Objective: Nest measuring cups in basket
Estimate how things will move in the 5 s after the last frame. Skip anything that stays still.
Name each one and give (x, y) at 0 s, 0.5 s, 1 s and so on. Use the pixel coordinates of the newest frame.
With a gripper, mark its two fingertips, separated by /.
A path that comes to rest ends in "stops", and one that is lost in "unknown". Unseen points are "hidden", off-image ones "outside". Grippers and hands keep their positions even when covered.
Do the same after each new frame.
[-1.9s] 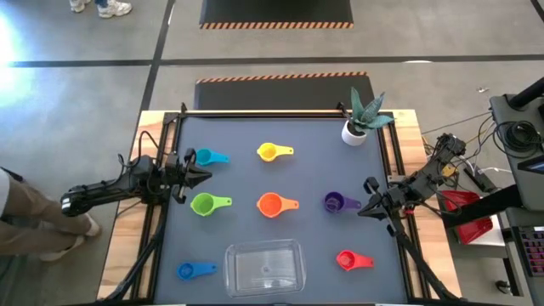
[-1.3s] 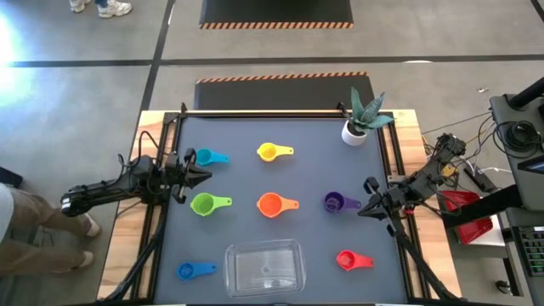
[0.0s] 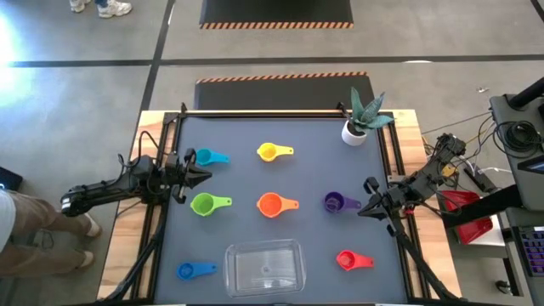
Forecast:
robot's left gripper: (212, 175)/(212, 175) (212, 175)/(212, 175) (212, 174)/(212, 174) (207, 170)/(207, 170) (205, 157)/(205, 157) (202, 149)/(202, 149) (229, 151)/(229, 151) (246, 154)/(246, 154) (255, 165)/(255, 165) (255, 173)/(255, 173) (255, 176)/(255, 176)

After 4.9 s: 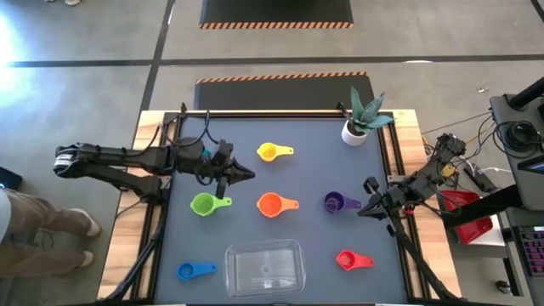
robot's left gripper: (255, 176)/(255, 176) (261, 179)/(261, 179) (266, 195)/(266, 195) (259, 174)/(259, 174) (248, 174)/(248, 175) (237, 182)/(240, 190) (231, 191)/(234, 200) (227, 191)/(231, 205) (219, 189)/(223, 203) stops

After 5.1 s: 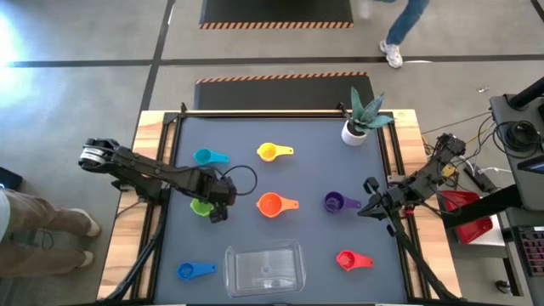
green measuring cup: (208, 204) (208, 204) (208, 204) (208, 204) (206, 203) (207, 209) (207, 209) (207, 209) (208, 209) (211, 209) (221, 210)
robot's left gripper: (218, 190)/(223, 207) (216, 188)/(221, 205) (217, 190)/(221, 206) (217, 191)/(221, 205) (218, 194)/(220, 202) (220, 199)/(220, 200) (217, 198)/(219, 204) (202, 193)/(211, 209) (199, 204)/(211, 218) (201, 207)/(212, 219) (215, 207)/(224, 221)

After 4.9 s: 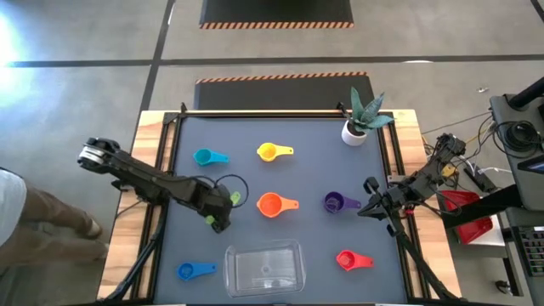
green measuring cup: (220, 210) (224, 211) (228, 214) (231, 216) (232, 217) (234, 214) (236, 213) (240, 213) (245, 216) (252, 225) (259, 223)
robot's left gripper: (214, 207)/(223, 221) (227, 212)/(230, 225) (230, 215)/(231, 228) (231, 217)/(231, 230) (233, 218)/(232, 230) (236, 216)/(236, 227) (237, 215)/(238, 224) (240, 215)/(241, 222) (244, 222)/(246, 227) (255, 232)/(254, 237) (264, 228)/(263, 232)
robot's right gripper: (357, 216)/(357, 216) (357, 216)/(357, 216) (358, 214)/(358, 214) (359, 200)/(359, 200) (327, 209)/(327, 205) (291, 207)/(291, 198) (278, 208)/(276, 199) (278, 211)/(275, 205) (278, 210)/(275, 205) (275, 207)/(270, 201) (276, 209)/(269, 204)

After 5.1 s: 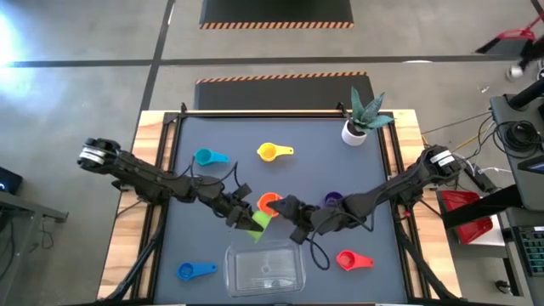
green measuring cup: (260, 222) (260, 223) (261, 224) (261, 224) (256, 207) (254, 196) (258, 178) stops
robot's left gripper: (265, 227)/(263, 231) (265, 228)/(263, 232) (265, 226)/(264, 231) (266, 221)/(264, 226) (263, 200)/(260, 208) (259, 186)/(259, 195) (259, 170)/(264, 173) (261, 165)/(265, 167) stops
robot's right gripper: (275, 210)/(268, 205) (267, 202)/(263, 202) (268, 205)/(266, 205) (269, 206)/(267, 206) (274, 198)/(273, 197) (280, 181)/(280, 181) (288, 173)/(288, 171) (292, 187)/(291, 176) (281, 183)/(280, 171) (276, 179)/(276, 178) (278, 179)/(278, 179)

